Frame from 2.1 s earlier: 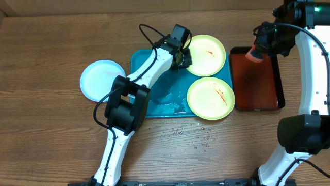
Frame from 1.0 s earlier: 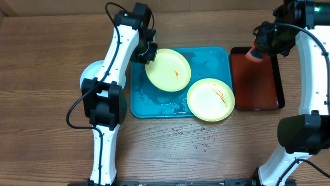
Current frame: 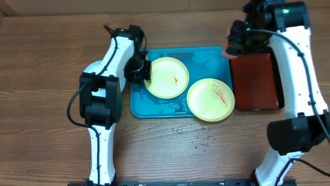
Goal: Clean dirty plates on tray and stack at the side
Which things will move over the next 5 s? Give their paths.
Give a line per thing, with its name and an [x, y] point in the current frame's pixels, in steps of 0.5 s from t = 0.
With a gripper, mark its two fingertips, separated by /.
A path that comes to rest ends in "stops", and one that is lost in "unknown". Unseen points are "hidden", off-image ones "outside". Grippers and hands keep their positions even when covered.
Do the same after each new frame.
orange and black sponge: [230, 49] [205, 57] [192, 59] [186, 68] [179, 77] [174, 85] [170, 90] [167, 89] [163, 87] [167, 83] [181, 75]
robot's left gripper: [141, 84]/[150, 82] [143, 80]/[147, 80] [147, 80]/[147, 80] stops
robot's right gripper: [230, 45]/[231, 45] [205, 54]/[205, 54] [191, 55]/[192, 55] [182, 76]/[182, 76] [180, 80]/[180, 80] [166, 83]/[166, 83] [178, 84]/[179, 84] [174, 73]/[174, 73] [165, 85]/[165, 85] [160, 82]/[160, 82] [186, 72]/[186, 72]

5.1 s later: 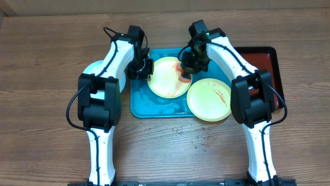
yellow plate with small stain: [170, 78] [169, 79] [169, 79] [169, 79] [169, 79] [169, 78] [165, 74] [150, 59] [148, 54] [145, 51] [147, 54]
orange and black sponge: [184, 73] [172, 86] [163, 80] [171, 81] [185, 79] [199, 57] [208, 56] stops
robot's left gripper: [149, 79]/[149, 79] [149, 79]/[149, 79] [148, 79]/[148, 79] [148, 79]/[149, 79] [148, 79]/[149, 79] [150, 78]/[150, 78] [144, 74]/[144, 74] [127, 57]/[127, 57] [134, 49]/[134, 49] [132, 42]/[132, 42] [134, 50]/[134, 50]
robot's right gripper: [187, 75]/[187, 75] [173, 84]/[173, 84] [161, 77]/[161, 77] [185, 74]/[185, 74] [181, 83]/[181, 83] [206, 56]/[206, 56] [209, 56]/[209, 56] stops

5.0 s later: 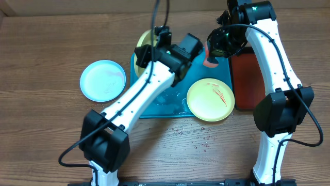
yellow plate with small stain: [147, 54] [114, 56] [104, 68] [102, 80] stops
yellow plate with red streaks: [211, 100] [211, 100] [211, 100] [211, 100] [211, 100] [211, 100] [203, 93] [190, 81] [175, 82] [173, 85] [173, 84]
orange and black sponge: [210, 55] [210, 55] [210, 55] [210, 55] [216, 54] [248, 49] [252, 47] [239, 45] [208, 52] [194, 62] [194, 63]
robot's left gripper: [134, 50]/[134, 50] [89, 58]/[89, 58] [77, 86]/[77, 86] [76, 93]/[88, 84] [100, 70]/[115, 65] [170, 83]/[185, 83] [189, 97]/[191, 97] [175, 75]/[175, 75] [151, 76]/[155, 77] [140, 85]/[152, 84] [154, 89]/[154, 89]
robot's right gripper: [211, 56]/[211, 56] [211, 56]/[212, 56] [211, 55]/[211, 55] [211, 55]/[211, 55] [215, 54]/[215, 54] [264, 46]/[264, 46] [262, 47]/[262, 47] [247, 45]/[247, 45] [205, 51]/[205, 51] [194, 61]/[194, 61] [195, 61]/[195, 61]

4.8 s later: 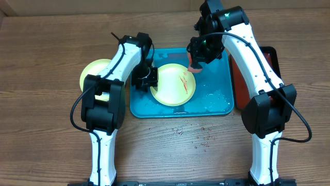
orange and black sponge: [194, 62] [192, 66] [186, 78] [186, 83] [172, 96] [188, 81] [177, 79] [169, 89] [179, 86] [179, 79] [167, 84]
robot's left gripper: [148, 91]/[157, 89] [153, 84]/[153, 84] [151, 82]/[151, 82] [152, 82]/[152, 82] [151, 81]/[151, 81] [154, 82]/[154, 82] [150, 82]/[151, 82] [149, 82]/[149, 82] [153, 83]/[153, 83] [151, 83]/[151, 83] [150, 83]/[150, 83]
robot's right gripper: [195, 61]/[195, 61] [195, 62]/[195, 62] [186, 77]/[186, 77] [186, 83]/[186, 83] [171, 98]/[171, 98] [196, 80]/[196, 80] [175, 76]/[175, 76] [166, 89]/[166, 89] [190, 85]/[190, 85] [175, 74]/[175, 74] [163, 82]/[163, 82]

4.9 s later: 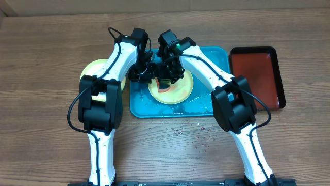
yellow plate with red streaks: [171, 83] [171, 83] [173, 85] [171, 84] [172, 83] [174, 82] [170, 76] [157, 63] [151, 53] [146, 44] [147, 45]
orange and black sponge: [163, 85] [184, 79] [185, 87] [164, 88] [177, 72] [195, 57] [209, 48] [213, 50] [220, 50] [225, 49] [225, 49]
robot's left gripper: [150, 83]/[150, 83] [150, 83]/[150, 83] [152, 83]/[152, 83] [150, 83]/[150, 83] [151, 82]/[151, 82] [154, 83]/[158, 83] [152, 82]/[152, 82] [133, 54]/[133, 54] [140, 48]/[140, 48] [135, 40]/[135, 40] [136, 41]/[136, 41]
robot's right gripper: [162, 83]/[162, 83] [188, 79]/[188, 79] [184, 87]/[184, 87] [165, 84]/[165, 84] [183, 73]/[184, 73] [203, 38]/[203, 38] [211, 44]/[211, 44] [215, 44]/[215, 45] [224, 44]/[225, 44] [227, 44]/[228, 44] [227, 44]/[228, 44]

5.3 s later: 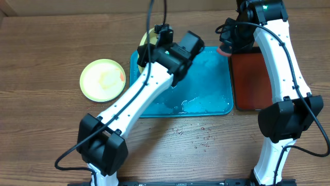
yellow plate with red streaks: [151, 52] [124, 65] [106, 75] [103, 80] stops
orange and black sponge: [225, 50] [225, 50] [225, 50] [226, 51] [235, 57] [259, 68] [257, 70] [254, 73] [253, 75] stops
robot's left gripper: [137, 50]/[137, 50] [104, 64]/[104, 64] [84, 93]/[84, 93] [75, 95]/[88, 85] [90, 69]/[111, 61] [120, 56]/[144, 54] [121, 56]/[145, 53] [120, 57]/[144, 55] [115, 47]/[140, 44] stops
robot's right gripper: [228, 44]/[228, 44] [228, 45]/[228, 45] [228, 45]/[228, 45] [228, 45]/[228, 46] [239, 50]/[240, 50] [261, 69]/[261, 69] [253, 76]/[257, 76] [243, 75]/[263, 74] [261, 42]/[294, 39] [264, 69]/[300, 65] [263, 49]/[299, 43]

